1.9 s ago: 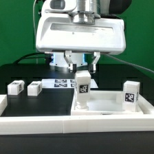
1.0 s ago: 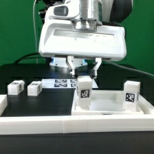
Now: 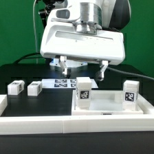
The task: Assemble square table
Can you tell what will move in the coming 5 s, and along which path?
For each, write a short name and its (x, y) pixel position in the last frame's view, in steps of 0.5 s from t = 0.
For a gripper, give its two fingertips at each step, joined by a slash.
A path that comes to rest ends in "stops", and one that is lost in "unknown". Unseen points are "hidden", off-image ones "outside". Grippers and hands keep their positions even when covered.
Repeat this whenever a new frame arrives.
white table leg: (84, 95) (84, 95) (84, 95) (84, 95) (84, 95) (84, 95) (83, 94) (82, 94) (83, 94) (88, 94) (88, 94)
white table leg: (131, 96) (131, 96) (131, 96) (131, 96) (131, 96) (131, 96) (131, 96) (131, 96) (131, 96) (133, 94) (134, 93)
gripper: (70, 77)/(97, 79) (67, 72)/(95, 74) (70, 71)/(98, 72) (77, 78)/(104, 75) (70, 81)/(97, 77) (67, 83)/(95, 79) (69, 84)/(93, 81) (75, 83)/(87, 82) (76, 82)/(89, 83) (83, 81)/(92, 85) (82, 80)/(96, 87)

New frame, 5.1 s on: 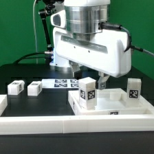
white table leg: (88, 94) (88, 94) (88, 94) (88, 94) (88, 95) (89, 95) (90, 95) (90, 96) stops
white square tabletop: (105, 103) (105, 103) (105, 103) (105, 103) (106, 103) (107, 103) (108, 103) (108, 104) (107, 105) stops
white table leg: (134, 93) (134, 93) (134, 93) (134, 93) (134, 94) (135, 95) stops
gripper: (79, 79)/(99, 87) (77, 83)/(106, 86) (75, 86)/(104, 84) (77, 87)/(104, 82) (84, 86)/(96, 84) (83, 85)/(96, 85) (86, 84)/(97, 87) (86, 83)/(100, 89) (77, 85)/(103, 90) (77, 87)/(107, 88) (76, 90)/(103, 85)

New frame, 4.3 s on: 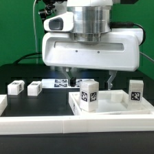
white square tabletop: (107, 105) (107, 105) (107, 105) (107, 105) (107, 106) (108, 106) (109, 106) (110, 106) stops
white table leg: (135, 96) (135, 96) (135, 96) (135, 96) (135, 97) (136, 98) (137, 98) (138, 98) stops
gripper: (75, 86)/(104, 88) (76, 89)/(105, 86) (77, 90)/(102, 85) (84, 89)/(96, 86) (80, 88)/(93, 88) (81, 88)/(94, 89) (83, 88)/(94, 90) (86, 87)/(91, 90) (88, 87)/(90, 90) (85, 87)/(94, 93) (82, 88)/(102, 92)

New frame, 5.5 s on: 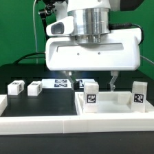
gripper: (79, 90)/(107, 90) (81, 90)/(106, 89) (85, 90)/(99, 90) (85, 90)/(97, 90) (86, 89)/(94, 91) (87, 89)/(93, 92) (82, 88)/(102, 92) (78, 89)/(105, 91) (79, 91)/(109, 90) (81, 93)/(109, 91) (85, 93)/(101, 91)

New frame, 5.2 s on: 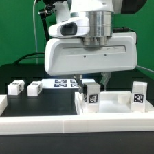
white table leg: (91, 99) (90, 99) (90, 99) (90, 99) (90, 99) (90, 99) (90, 99) (90, 98) (87, 98) (84, 97) (87, 97)
white square tabletop: (110, 106) (110, 106) (110, 106) (110, 106) (110, 106) (110, 106) (110, 106) (110, 106) (108, 106) (106, 105) (108, 105)
white table leg: (139, 98) (139, 98) (139, 98) (139, 98) (139, 98) (139, 98) (139, 98) (138, 98) (136, 98) (133, 97) (135, 96)
gripper: (86, 93)/(99, 91) (84, 93)/(98, 92) (84, 91)/(94, 93) (84, 91)/(93, 93) (77, 90)/(103, 92) (75, 91)/(105, 91) (77, 92)/(106, 90) (80, 93)/(101, 90) (84, 92)/(97, 91) (75, 91)/(88, 92) (76, 90)/(88, 92)

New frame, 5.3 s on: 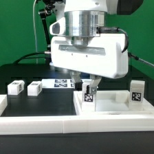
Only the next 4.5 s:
gripper: (80, 90)/(90, 93) (79, 83)/(100, 88) (95, 72)/(111, 76) (99, 73)/(112, 77) (109, 75)/(120, 80) (109, 77)/(118, 83) (108, 81)/(117, 87) (105, 84)/(115, 89) (102, 91)/(113, 98) (100, 93)/(110, 100)

